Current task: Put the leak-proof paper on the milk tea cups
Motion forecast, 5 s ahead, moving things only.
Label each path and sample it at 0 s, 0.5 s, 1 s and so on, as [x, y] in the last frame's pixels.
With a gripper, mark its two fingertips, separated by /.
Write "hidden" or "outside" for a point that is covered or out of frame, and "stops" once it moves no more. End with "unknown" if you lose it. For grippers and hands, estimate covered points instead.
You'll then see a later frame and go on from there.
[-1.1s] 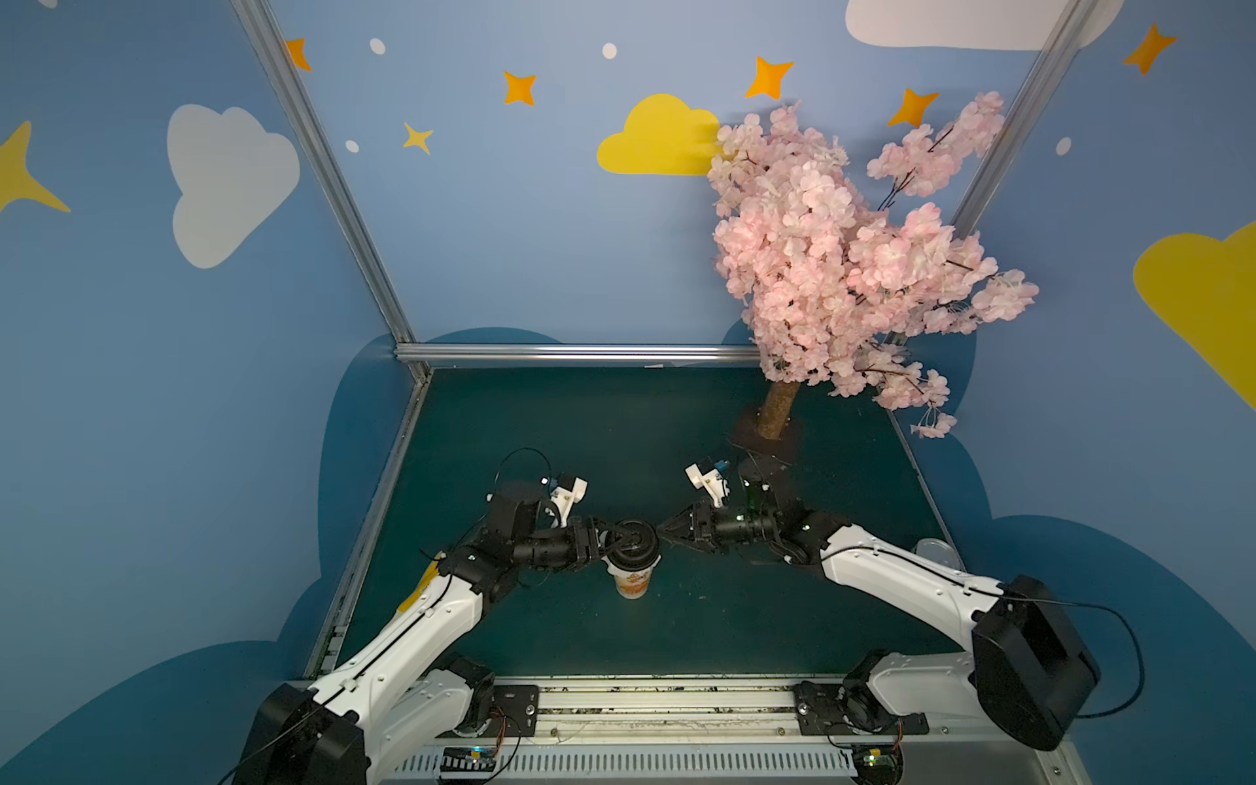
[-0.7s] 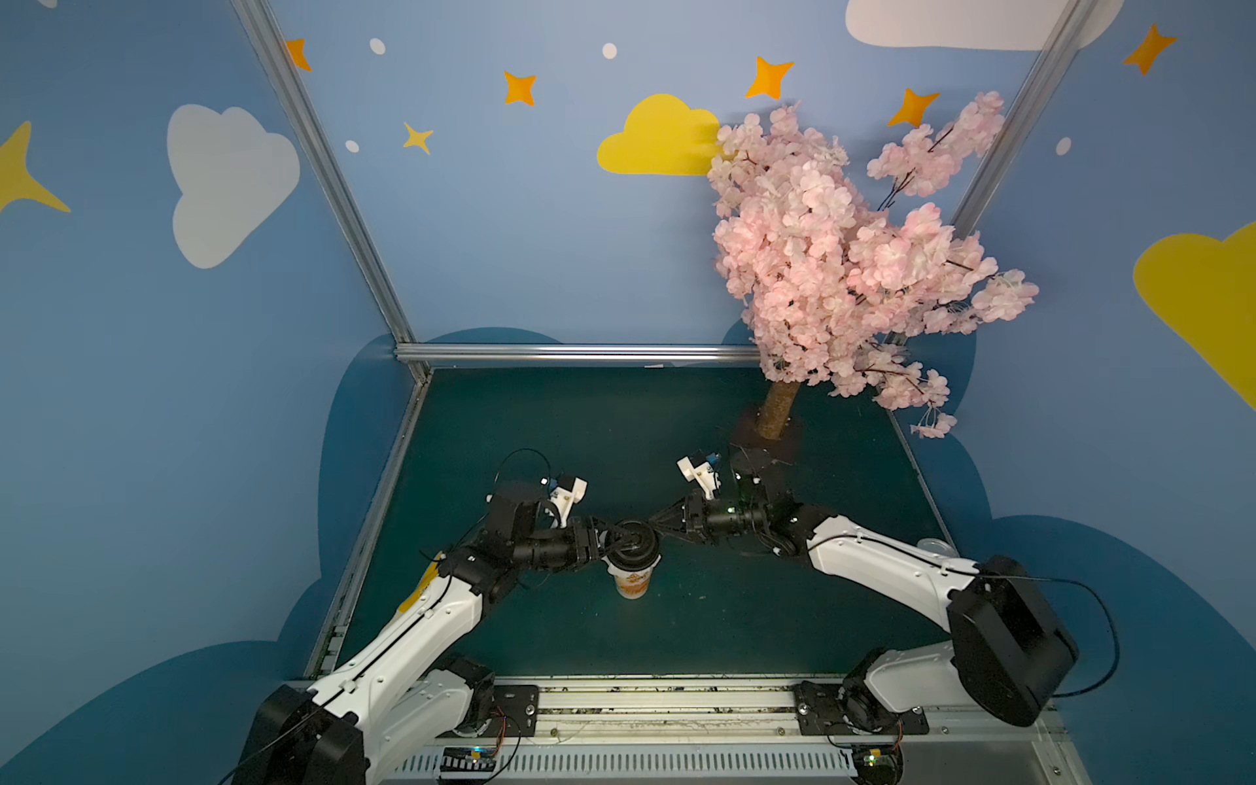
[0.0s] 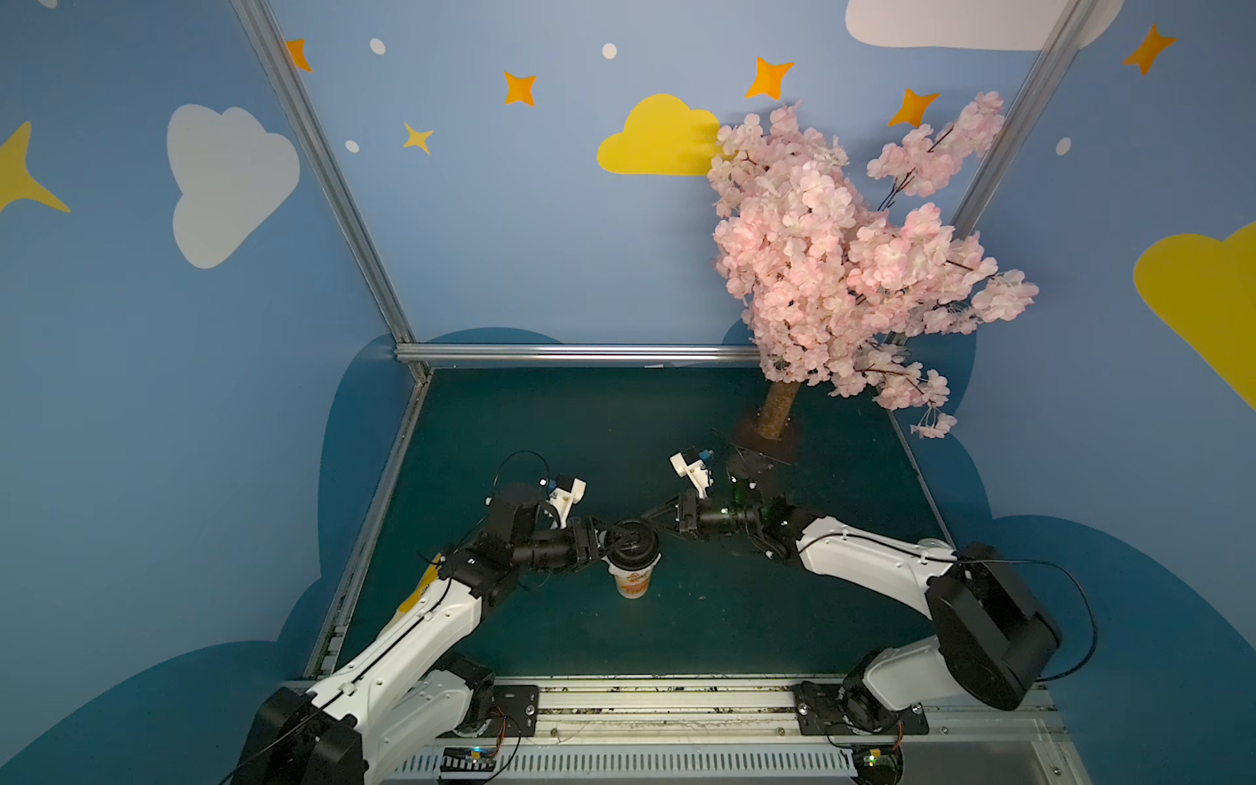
left gripper: [624, 524]/[620, 555] [626, 526]/[622, 553] [624, 526]/[620, 553] [624, 526]/[620, 553] [624, 524]/[620, 552] [626, 524]/[622, 551] [626, 526]/[622, 553] [624, 528]/[614, 555] [624, 516]/[610, 540] [535, 479]/[543, 510] [525, 483]/[530, 506]
right gripper: [640, 514]/[642, 522] [652, 526]/[653, 534] [639, 566]/[635, 573] [636, 567]/[632, 575] [632, 565]/[628, 573] [632, 563]/[628, 571] [646, 544]/[646, 551] [659, 520]/[661, 528] [677, 516]/[679, 524] [800, 472]/[795, 500] [807, 485]/[803, 508]

